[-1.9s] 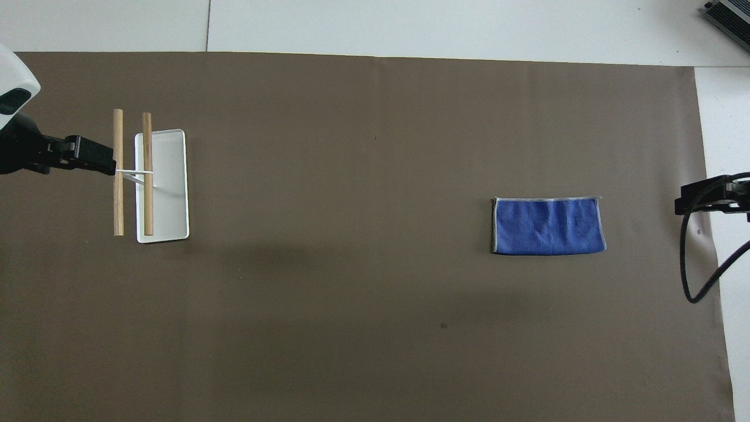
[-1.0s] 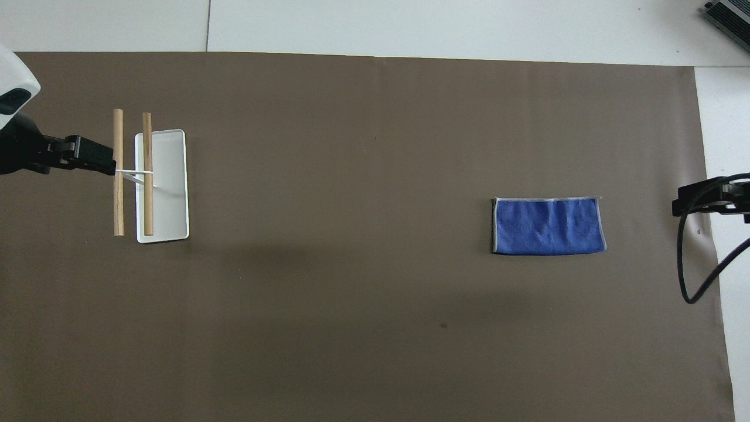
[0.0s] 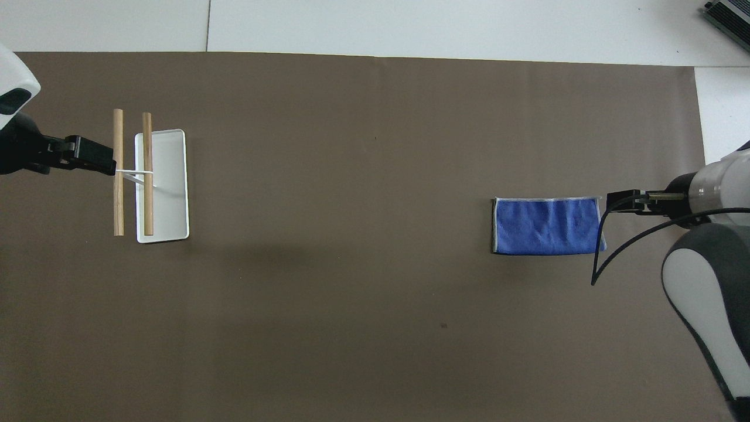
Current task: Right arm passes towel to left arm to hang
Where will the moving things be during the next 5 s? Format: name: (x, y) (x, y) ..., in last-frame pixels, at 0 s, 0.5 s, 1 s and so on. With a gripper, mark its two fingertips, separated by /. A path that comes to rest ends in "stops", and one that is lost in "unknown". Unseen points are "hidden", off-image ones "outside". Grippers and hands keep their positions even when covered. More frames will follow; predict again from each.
blue towel: (548, 226) (548, 226) (548, 226) (549, 226) (553, 221) (544, 213) (513, 189) (469, 176) (401, 174) (361, 177) (334, 185)
robot's left gripper: (109, 167)/(47, 166) (109, 167)/(47, 166) (109, 167)/(47, 166) (109, 167)/(47, 166) (109, 167)/(47, 166) (109, 167)/(47, 166) (109, 167)/(47, 166) (109, 167)/(47, 166) (134, 181)/(73, 178) (178, 183)/(120, 197) (187, 113)/(157, 159)
robot's right gripper: (663, 209)/(610, 206) (599, 214)/(556, 214) (577, 220)/(537, 225) (573, 225)/(535, 230) (556, 225)/(545, 226) (555, 217)/(548, 217) (524, 194)/(517, 193) (478, 179)/(474, 175) (409, 175)/(407, 168) (363, 171)/(365, 162) (343, 184)/(344, 176)

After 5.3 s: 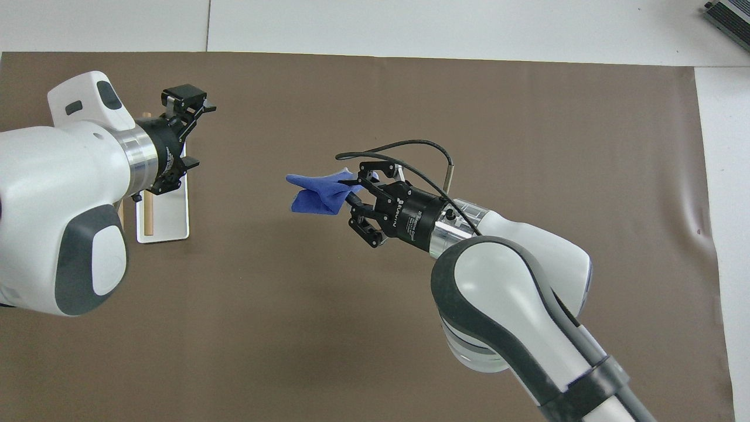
blue towel: (323, 192) (319, 190) (309, 197) (311, 193) (309, 192) (273, 181) (187, 162) (140, 162) (125, 153) (130, 149) (132, 150)
robot's left gripper: (207, 106)/(192, 156) (256, 120)/(248, 170) (293, 133)/(287, 184) (292, 145)/(290, 166) (291, 156)/(291, 157) (241, 143)/(240, 144) (160, 128)/(160, 129) (73, 127)/(73, 128) (45, 102)/(44, 104) (66, 99)/(66, 100) (73, 115)/(73, 116)
robot's right gripper: (337, 188)/(338, 180) (334, 187)/(337, 178) (323, 197)/(324, 188) (323, 197)/(324, 189) (323, 197)/(324, 189) (343, 198)/(346, 169) (405, 197)/(388, 167) (452, 172)/(420, 159) (506, 157)/(466, 163) (582, 161)/(537, 171) (641, 171)/(586, 169)

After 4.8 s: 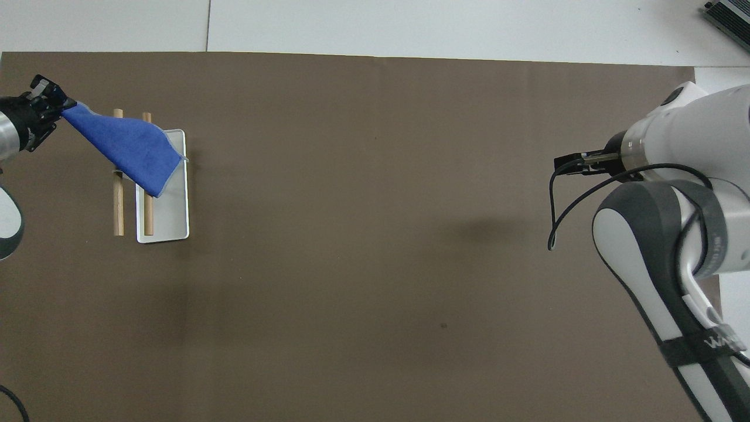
robot's left gripper: (67, 102)/(67, 103) (74, 141)/(74, 142) (78, 174)/(77, 175) (76, 163)/(75, 163) (90, 173)/(86, 176) (95, 158)/(66, 184) (76, 137)/(46, 165) (83, 136)/(49, 162) (91, 180)/(41, 197) (55, 181)/outside (48, 165)/outside
robot's right gripper: (617, 165)/(565, 167) (673, 192)/(615, 184) (702, 200)/(640, 190) outside/(686, 197) outside/(688, 199) (747, 216)/(681, 205) stops

